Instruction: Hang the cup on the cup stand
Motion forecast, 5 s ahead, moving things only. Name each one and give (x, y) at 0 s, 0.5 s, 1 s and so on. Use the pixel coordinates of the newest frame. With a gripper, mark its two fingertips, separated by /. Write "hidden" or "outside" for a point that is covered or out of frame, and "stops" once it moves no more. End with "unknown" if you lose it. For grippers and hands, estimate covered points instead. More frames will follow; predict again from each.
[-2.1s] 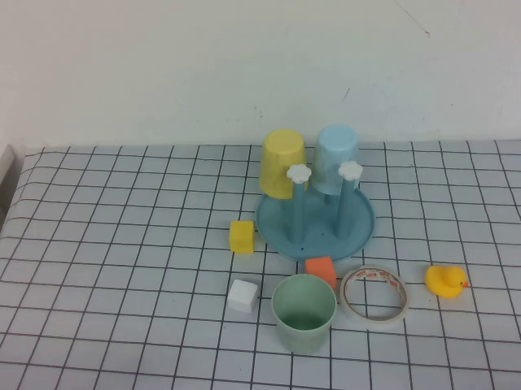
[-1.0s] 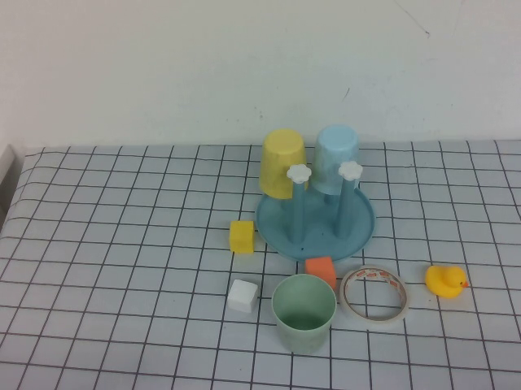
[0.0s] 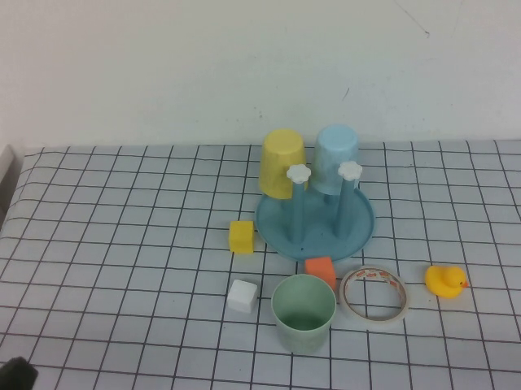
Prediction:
green cup: (304, 314) (304, 314) (304, 314) (304, 314) (304, 314) (305, 310) (296, 276) (263, 249) (245, 134) (240, 107) (240, 107)
robot's left gripper: (18, 367)/(18, 367) (96, 326)/(96, 326) (156, 284)/(156, 284) (256, 277)/(267, 290) (269, 281)/(303, 307) (282, 310)/(286, 313) (282, 246)/(283, 246) (241, 218)/(242, 219) (228, 106)/(229, 106) (201, 80)/(202, 80) (206, 83)/(207, 84)
robot's right gripper: outside outside outside outside outside outside outside outside outside (484, 194)/(481, 229) (328, 67)/(337, 118)

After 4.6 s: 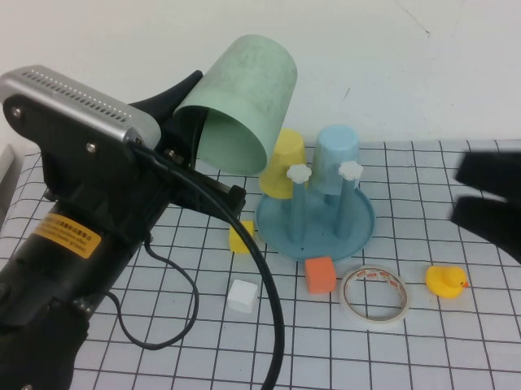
green cup: (239, 106) (240, 107) (240, 108) (241, 109) (270, 130) (269, 131) (281, 78) (296, 102) (301, 142) (299, 145) (304, 165)
robot's left gripper: (204, 82)/(205, 82) (206, 83)/(207, 84) (207, 83)/(208, 84) (209, 85)/(210, 85) (236, 98)/(237, 98) (230, 94)/(249, 104) (207, 136)/(253, 168) (197, 292)/(198, 294) (170, 320)/(170, 321) (161, 324)/(161, 325) (160, 324)/(160, 324)
robot's right gripper: (454, 167)/(451, 207) (306, 53)/(317, 106) (261, 57)/(278, 109) (250, 51)/(269, 104) (247, 64)/(264, 109) (247, 66)/(265, 107) (256, 18)/(287, 32) (256, 93)/(287, 63) (265, 124)/(294, 96) (265, 136)/(293, 111) (270, 139)/(303, 115)

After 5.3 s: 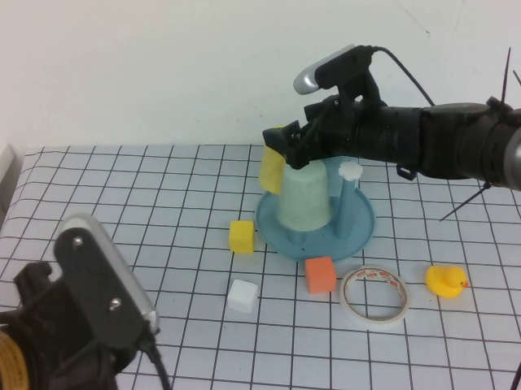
robot's left gripper: (151, 328)/(151, 328) (30, 364)/(30, 364) (19, 379)/(19, 380) stops
robot's right gripper: (269, 137)/(305, 116) (316, 13)/(318, 13) (469, 120)/(469, 119) outside outside outside outside outside outside stops

